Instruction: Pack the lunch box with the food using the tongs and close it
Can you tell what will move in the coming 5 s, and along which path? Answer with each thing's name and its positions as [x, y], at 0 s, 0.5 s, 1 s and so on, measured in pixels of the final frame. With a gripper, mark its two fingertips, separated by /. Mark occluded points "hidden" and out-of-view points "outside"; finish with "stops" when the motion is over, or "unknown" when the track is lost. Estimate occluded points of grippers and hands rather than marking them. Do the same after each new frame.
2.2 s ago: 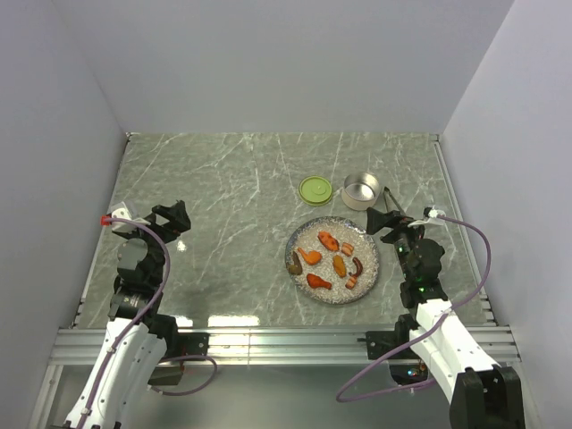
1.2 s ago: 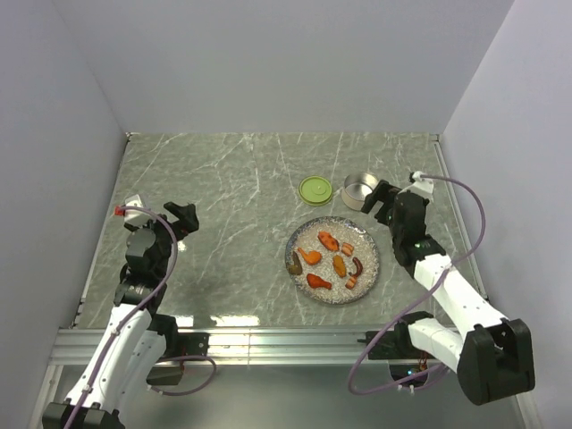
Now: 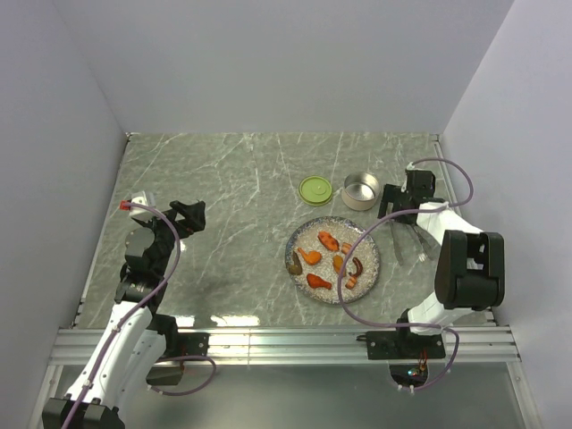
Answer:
metal tongs: [402, 227] [402, 227] [402, 227] [403, 228] [411, 221] [409, 211] [377, 213] [351, 212] [339, 210] [334, 212] [334, 215]
robot's right gripper: [383, 215]/[409, 220] [381, 198]/[406, 200] [384, 208]/[408, 211] [391, 211]/[403, 213] [414, 200]/[422, 202] [414, 191]/[422, 193] [370, 209]/[378, 208] [347, 202]/[358, 198] [334, 202]/[346, 197] [327, 203]/[340, 196] [325, 209]/[337, 203]

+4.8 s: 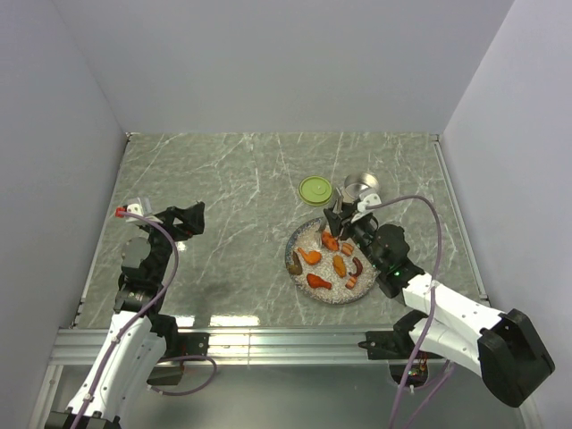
metal tongs: [333, 214] [334, 216] [341, 202] [358, 171] [364, 157] [364, 153] [363, 156] [355, 184] [360, 221] [363, 234] [366, 239]
red-orange chicken wing: [329, 240] [331, 240] [336, 228] [351, 199] [359, 188] [360, 186] [361, 195] stops
robot's right gripper: [324, 208]/[336, 202] [327, 208]/[336, 204] [335, 195]/[344, 191] [352, 160]/[361, 158] [359, 146]/[369, 145] [360, 141]/[370, 140] [359, 139]/[373, 136] [353, 170]/[366, 168] [354, 212]/[366, 211] [362, 220]/[374, 221] [364, 224]/[376, 225]

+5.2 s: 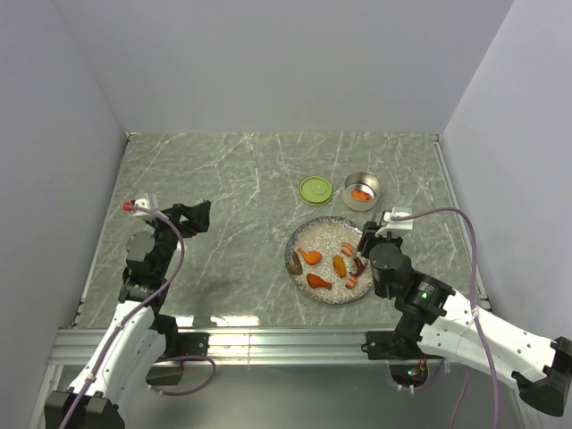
metal tongs: [367, 240] [365, 239] [365, 235] [374, 196] [380, 162] [378, 151] [377, 155] [369, 179] [356, 210] [358, 220] [354, 220]
dark red curved sausage: [357, 267] [356, 266] [354, 265] [360, 227] [369, 196] [368, 189] [368, 193] [368, 193] hidden [368, 193] hidden
robot's right gripper: [365, 224]/[378, 225] [364, 224]/[375, 225] [365, 220]/[372, 221] [378, 178]/[386, 179] [385, 144]/[393, 145] [380, 139]/[389, 140] [377, 135]/[390, 137] [363, 167]/[375, 168] [351, 200]/[364, 201] [357, 209]/[370, 210] [352, 207]/[365, 209]

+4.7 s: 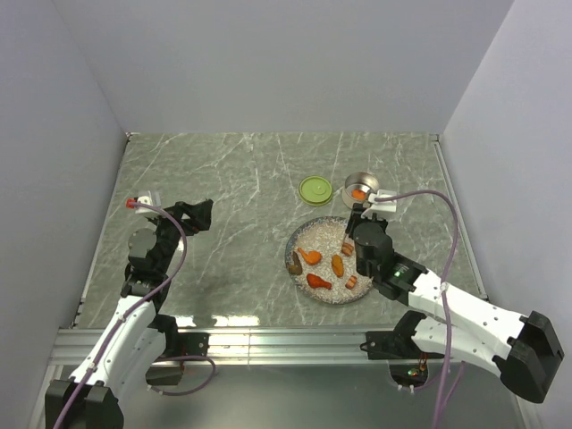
metal tongs: [357, 221] [353, 219] [353, 216] [362, 186] [370, 157] [366, 150] [363, 166] [353, 195] [345, 221] [344, 233] [345, 234]
striped pork belly piece: [348, 248] [347, 248] [347, 246] [351, 216] [361, 190] stops
robot's right gripper: [356, 208]/[369, 210] [351, 208]/[364, 209] [353, 206]/[362, 207] [363, 171]/[372, 172] [372, 143]/[381, 145] [367, 136]/[380, 138] [369, 140]/[381, 142] [350, 180]/[362, 180] [340, 215]/[352, 214] [337, 222]/[349, 221] [340, 224]/[349, 224]

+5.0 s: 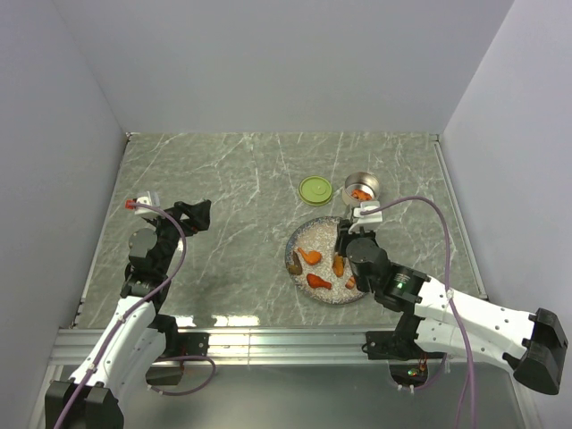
metal tongs: [345, 235] [352, 214] [359, 182] [366, 150] [369, 150] [371, 154] [365, 185] [363, 215] [365, 239] [363, 248] [365, 253]
golden-brown chicken wing: [338, 265] [344, 244] [351, 215] [359, 187] [362, 190] stops
robot's right gripper: [339, 225]/[349, 224] [340, 217]/[348, 216] [360, 158]/[368, 158] [367, 138]/[375, 139] [370, 140]/[380, 141] [371, 141]/[383, 142] [364, 173]/[375, 175] [359, 204]/[371, 205] [362, 229]/[374, 230] [361, 238]/[372, 239] [363, 241]/[375, 243]

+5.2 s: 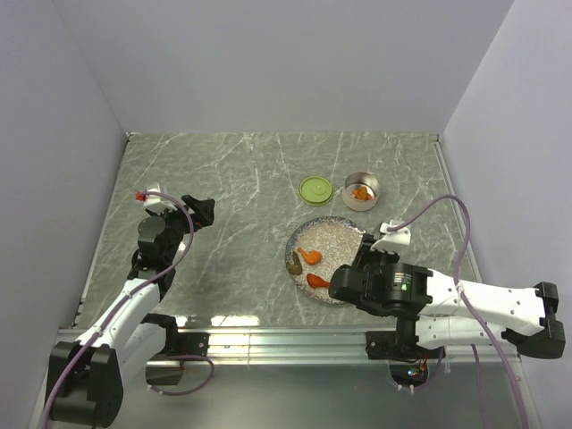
metal tongs: [366, 254] [363, 253] [359, 250] [361, 233] [373, 189] [379, 155] [378, 149] [377, 157] [349, 204] [337, 221] [325, 238]
striped pork belly piece: hidden hidden hidden [346, 262] [359, 222] [365, 193] [368, 194] [369, 196] hidden hidden [369, 196]
robot's right gripper: [364, 241]/[376, 243] [358, 241]/[372, 243] [357, 240]/[365, 241] [358, 221]/[366, 222] [372, 179]/[380, 180] [379, 141]/[386, 143] [375, 140]/[388, 142] [379, 143]/[391, 145] [339, 202]/[351, 200] [319, 226]/[330, 222] [318, 233]/[329, 228]

